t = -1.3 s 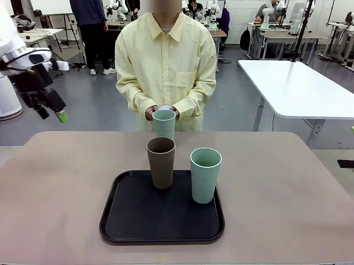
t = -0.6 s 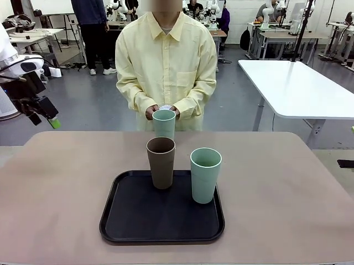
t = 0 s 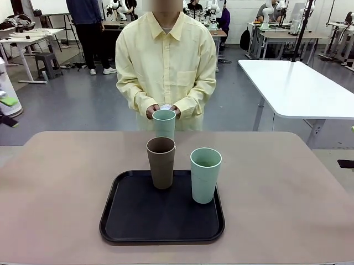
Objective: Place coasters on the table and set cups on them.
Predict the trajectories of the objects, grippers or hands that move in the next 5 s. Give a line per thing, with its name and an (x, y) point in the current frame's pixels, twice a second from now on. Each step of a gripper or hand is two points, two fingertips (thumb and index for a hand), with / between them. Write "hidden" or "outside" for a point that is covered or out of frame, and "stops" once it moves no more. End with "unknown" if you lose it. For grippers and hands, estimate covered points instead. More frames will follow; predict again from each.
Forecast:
white paper coaster: (165, 108) (165, 108) (165, 108) (165, 108) (146, 109) (127, 111) (83, 144) (70, 157) stops
white paper coaster: (166, 108) (166, 108) (166, 108) (166, 108) (164, 107) (162, 105) (163, 105) (163, 106) (160, 108) (155, 110) (154, 109)
hand on the left: (159, 108)/(160, 112) (159, 108)/(161, 112) (159, 108)/(161, 112) (159, 108)/(161, 112) (139, 109)/(142, 113) (120, 110)/(123, 114) (77, 140)/(71, 141) (81, 141)/(75, 142) (129, 114)/(128, 121) (149, 110)/(151, 114) (148, 109)/(152, 112)
hand on the right: (170, 108)/(169, 112) (170, 108)/(169, 112) (170, 108)/(169, 112) (170, 108)/(169, 112) (168, 106)/(165, 110) (167, 105)/(162, 108) (167, 104)/(164, 108) (167, 105)/(165, 108) (165, 107)/(163, 110) (159, 108)/(158, 112) (158, 107)/(156, 112)
robot's left gripper: (18, 106)/(20, 125) outside/(0, 126) outside outside stops

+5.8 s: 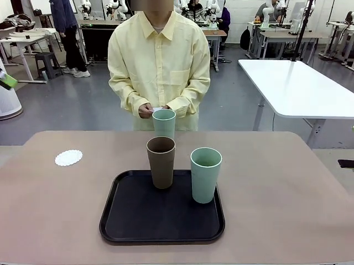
white paper coaster: (158, 110) (159, 110) (161, 109) (162, 109) stops
hand on the left: (153, 110)/(154, 113) (154, 109)/(156, 113) (156, 109)/(157, 112) stops
hand on the right: (163, 108)/(161, 112) (164, 108)/(163, 112) (166, 108)/(164, 112) (166, 108)/(166, 112) stops
robot's left gripper: (14, 84)/(13, 88) (40, 119)/(41, 110) (63, 137)/(66, 123) (68, 140)/(71, 127) (68, 140)/(71, 126) (101, 142)/(110, 125) (106, 150)/(116, 133) (110, 164)/(122, 148) (120, 167)/(130, 150) (120, 167)/(130, 150) (131, 166)/(140, 150)

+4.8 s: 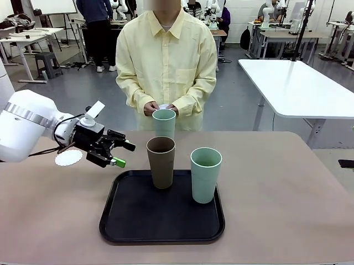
brown cup: (161, 162) (161, 162) (161, 162) (161, 162) (161, 162) (163, 162) (164, 163) (165, 163) (164, 161) (154, 148) (134, 125)
robot's left gripper: (126, 165)/(135, 149) (134, 172)/(143, 155) (139, 172)/(146, 155) (147, 175)/(154, 159) (150, 177)/(158, 161) (156, 178)/(164, 162) (160, 179)/(168, 163) (167, 179)/(173, 166) (173, 175)/(175, 169) (158, 170)/(165, 156) (138, 140)/(144, 129)

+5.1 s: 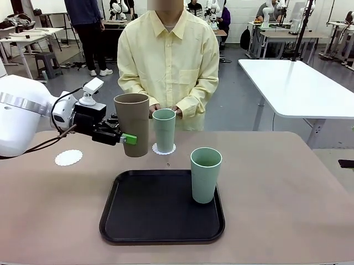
brown cup: (133, 124) (117, 123) (75, 110) (56, 106) (49, 106) (48, 107) (50, 109) (58, 121) (59, 126) (59, 131) (60, 135)
robot's left gripper: (137, 140)/(143, 129) (123, 140)/(129, 129) (78, 124)/(83, 114) (62, 120)/(65, 111) (56, 120)/(59, 111) (56, 120)/(59, 112) (57, 121)/(60, 113) (63, 135)/(68, 125) (61, 139)/(67, 129) (64, 146)/(70, 136) (63, 149)/(69, 139)

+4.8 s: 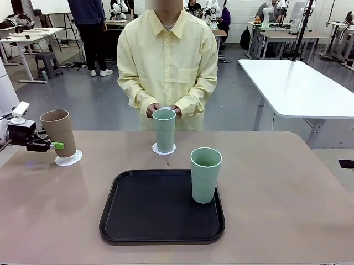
brown cup: (60, 133) (60, 138) stops
robot's left gripper: (63, 147)/(69, 137) (63, 152)/(69, 141) (63, 153)/(70, 142) (64, 154)/(71, 144) (62, 155)/(70, 143) (58, 157)/(67, 145) (50, 157)/(58, 143) (32, 150)/(39, 134) (4, 134)/(11, 116) outside/(2, 111) outside/(10, 102)

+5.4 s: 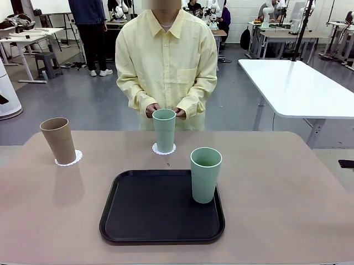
white paper coaster: (168, 113) (170, 112) (176, 109) (212, 114) (235, 120) (266, 145) (274, 161) stops
hand on the right: (175, 110)/(174, 114) (177, 111)/(175, 114) (184, 108)/(179, 112) (219, 113)/(214, 117) (239, 119)/(236, 123) (266, 141)/(268, 140) (273, 155)/(278, 153) (269, 151)/(275, 148) (200, 121)/(200, 123) (162, 107)/(159, 112) (156, 108)/(153, 113)
robot's left gripper: outside/(7, 104) outside/(7, 103) outside/(3, 102) outside outside outside outside outside outside stops

